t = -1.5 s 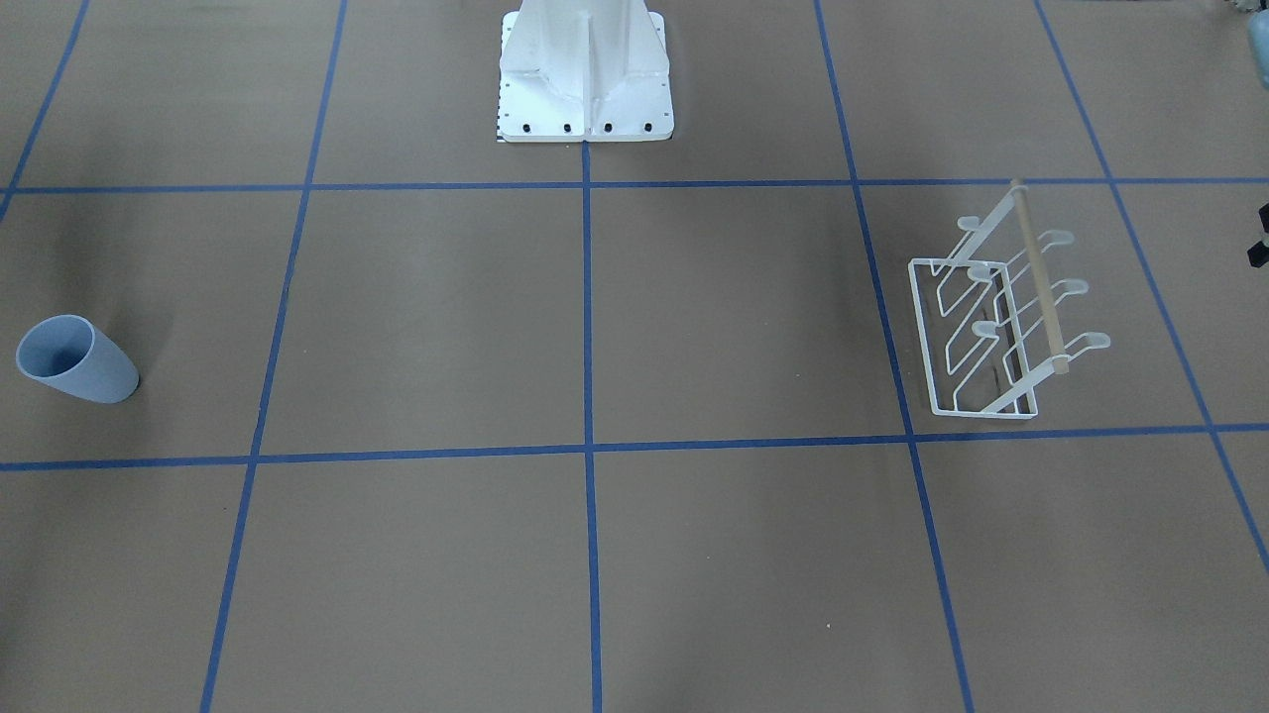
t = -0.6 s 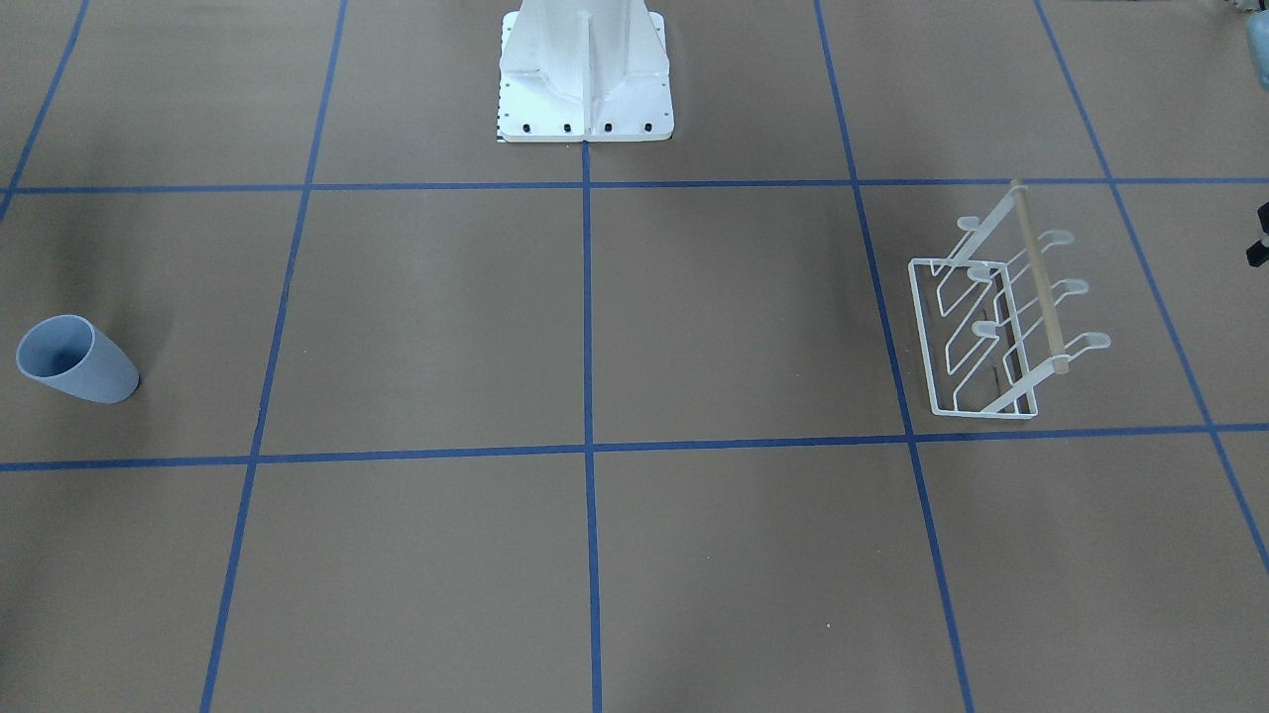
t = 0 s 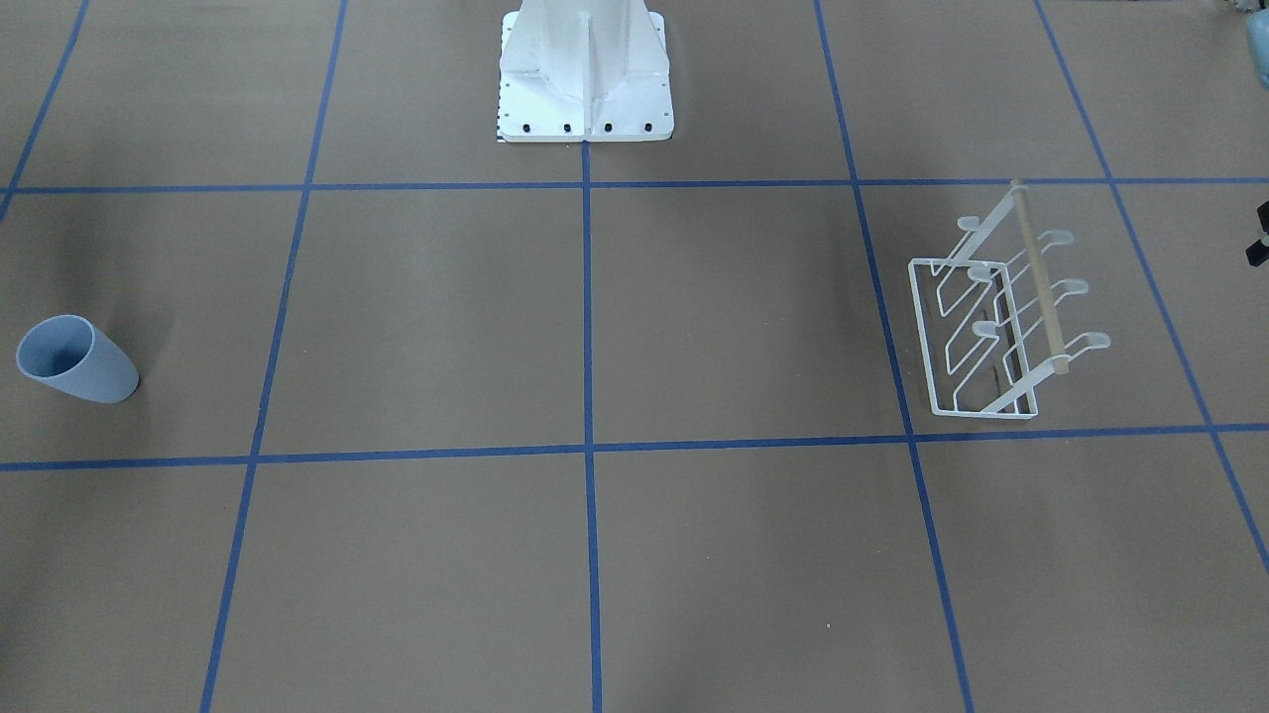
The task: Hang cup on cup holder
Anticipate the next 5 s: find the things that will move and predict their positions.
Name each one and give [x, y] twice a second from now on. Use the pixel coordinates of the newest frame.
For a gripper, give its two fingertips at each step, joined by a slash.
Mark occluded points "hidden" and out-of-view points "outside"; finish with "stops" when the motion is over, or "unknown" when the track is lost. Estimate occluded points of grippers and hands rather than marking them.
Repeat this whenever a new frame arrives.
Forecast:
light blue cup: [79, 360] [79, 360] [79, 360] [79, 360] [79, 360] [79, 360] [79, 361] [81, 363] [84, 364] [96, 359] [124, 341]
robot's right gripper: outside outside outside outside outside [17, 333]/outside [57, 376]/outside [65, 375]/outside [63, 372]/[0, 390] [45, 368]/[37, 370] [44, 345]/[40, 346]

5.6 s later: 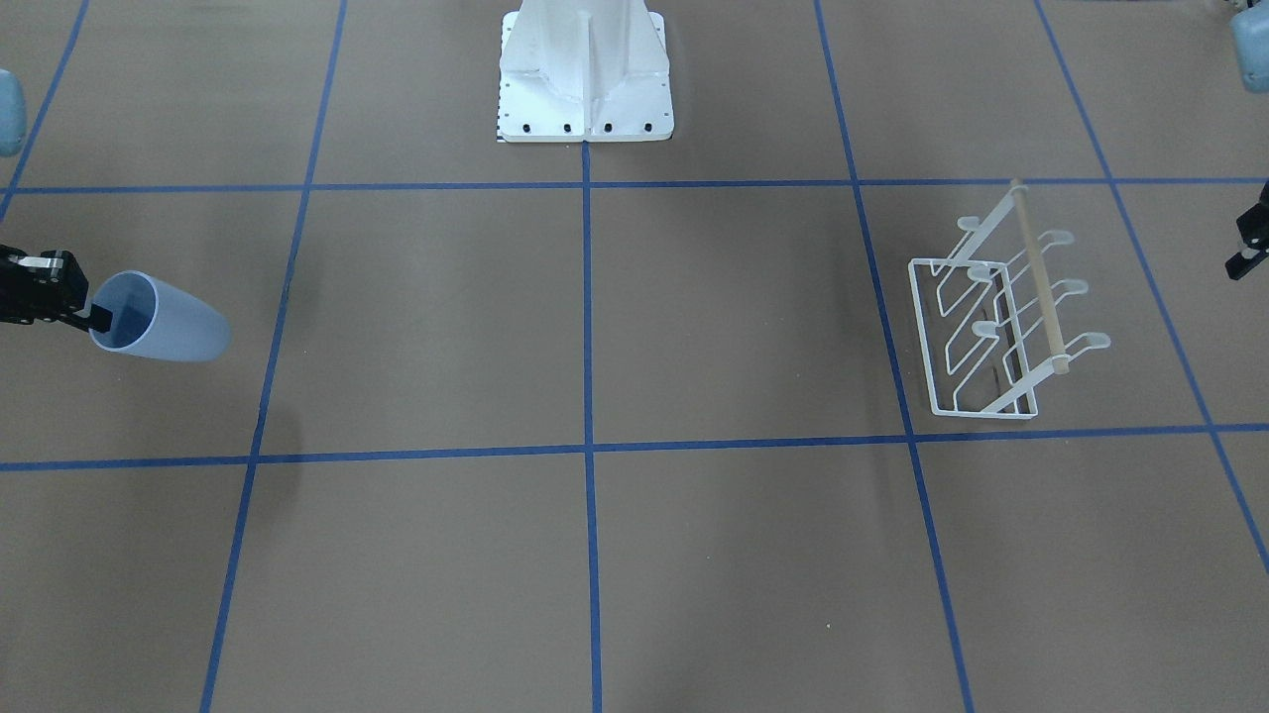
light blue cup: [159, 319] [241, 268] [287, 231] [311, 203] [334, 176] [370, 173] [501, 173] [579, 158] [579, 139] [579, 121] [576, 122]
robot's left gripper: outside/[1232, 275] [1194, 321]/[1116, 304] [1085, 326]/[1014, 311] [1005, 325]/[935, 309] [956, 318]/[887, 303] [908, 310]/[839, 295] [845, 297]/[778, 279] [764, 254]/[726, 225] [686, 184]/[682, 142] [657, 153]/[661, 112] [636, 140]/[643, 98]
robot's right gripper: [109, 324]/[105, 325] [189, 282]/[186, 283] [247, 230]/[245, 232] [264, 208]/[262, 211] [290, 188]/[288, 191] [357, 204]/[355, 206] [506, 201]/[504, 202] [535, 164]/[534, 165] [533, 142]/[533, 144] stops

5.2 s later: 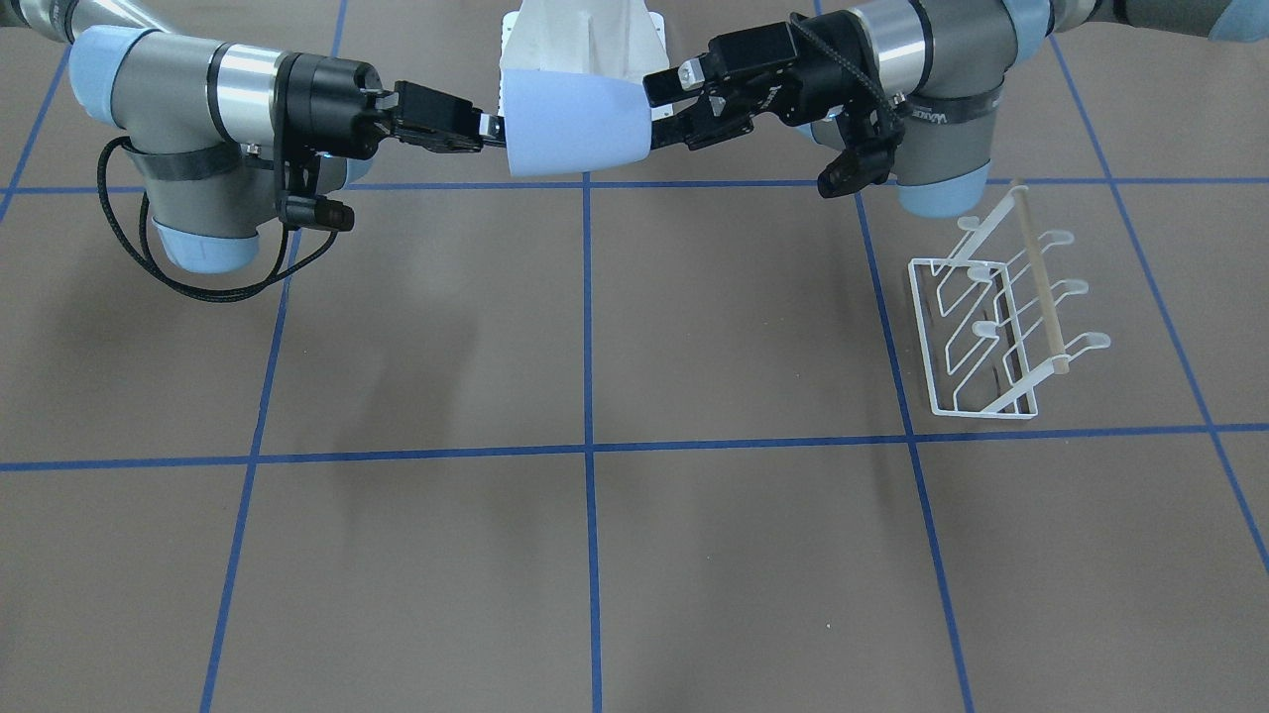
light blue cup: [575, 123] [579, 120] [583, 116] [587, 113] [608, 131] [744, 206] [909, 297] [1074, 387] [1088, 348] [1082, 316] [1033, 308]
robot's left gripper: [632, 140]/[639, 98] [622, 136]/[626, 95] [611, 131]/[614, 96] [612, 131]/[615, 100] [629, 141]/[632, 103] [744, 244]/[735, 205] [949, 343]/[915, 314] [1116, 378]/[1062, 356] [1152, 327]/[1085, 312] [1100, 272]/[1033, 263] [1073, 283]/[1007, 275]
robot's right gripper: [539, 137]/[539, 138] [545, 133]/[546, 134] [547, 130]/[547, 131] [531, 119]/[536, 134] [420, 127]/[444, 172] [305, 199]/[316, 257] [195, 294]/[165, 350] [63, 366]/outside outside outside outside

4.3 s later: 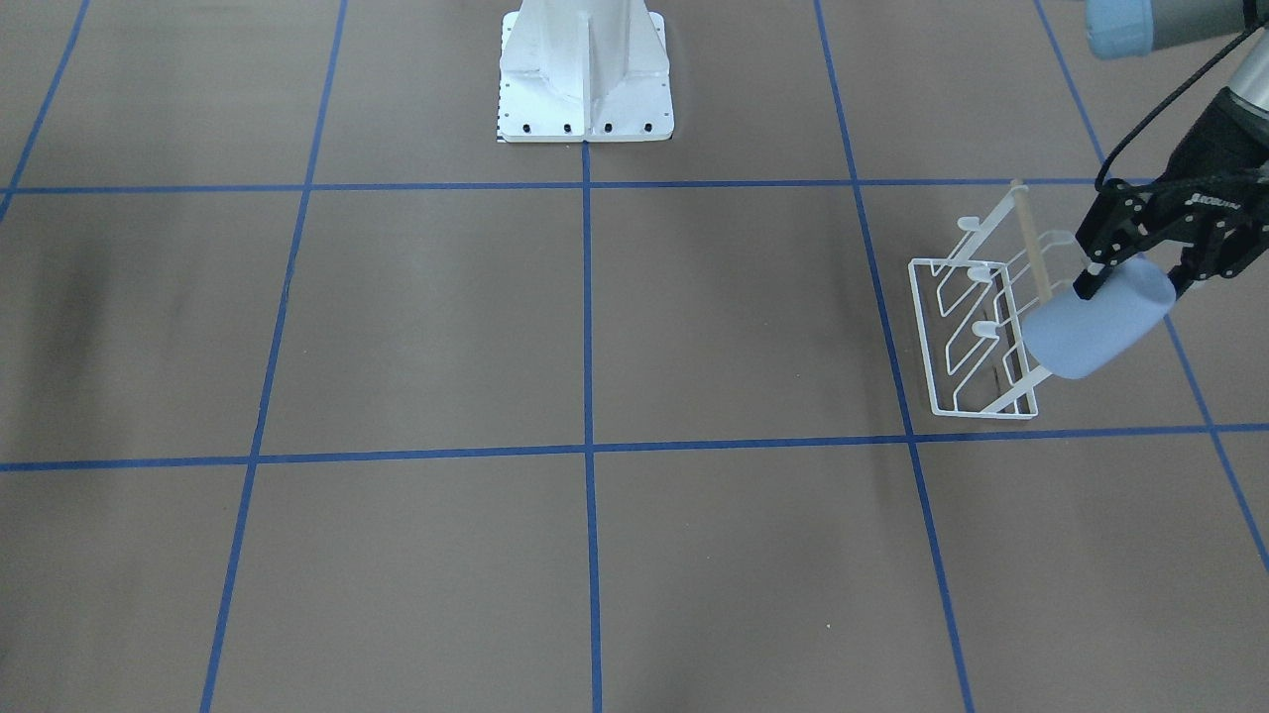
light blue cup: [1097, 319] [1048, 311] [1011, 309] [1000, 325] [988, 339] [972, 342] [956, 346] stops
robot's left gripper: [1126, 276]/[1057, 267] [1076, 277]/[1010, 268] [1059, 297]/[993, 288] [1040, 314]/[976, 305] [1034, 330]/[973, 320] [1045, 323]/[962, 308] [1174, 319]/[1082, 298] outside/[1224, 295] outside/[1236, 303] outside/[1205, 314] [1261, 332]/[1179, 314]

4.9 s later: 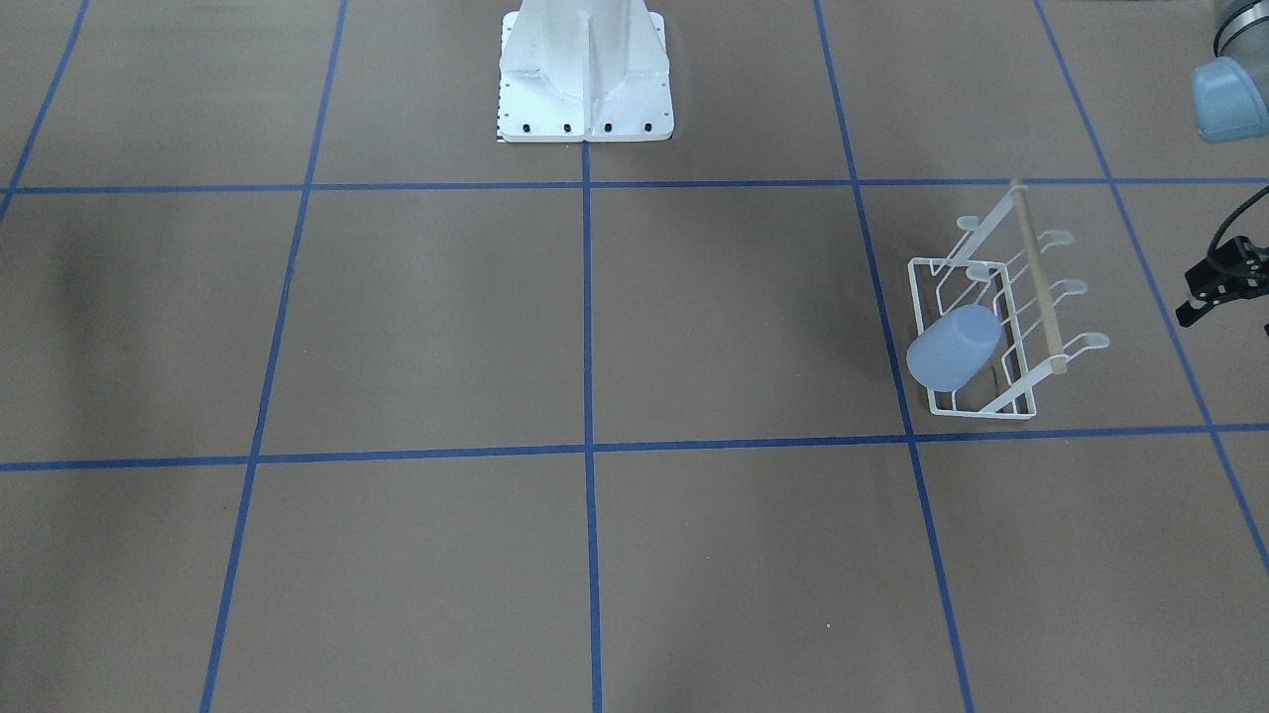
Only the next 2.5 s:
robot's left gripper: [1267, 336]/[1185, 320] [1259, 301]/[1179, 279] outside/[1210, 260] outside/[1216, 254] stops

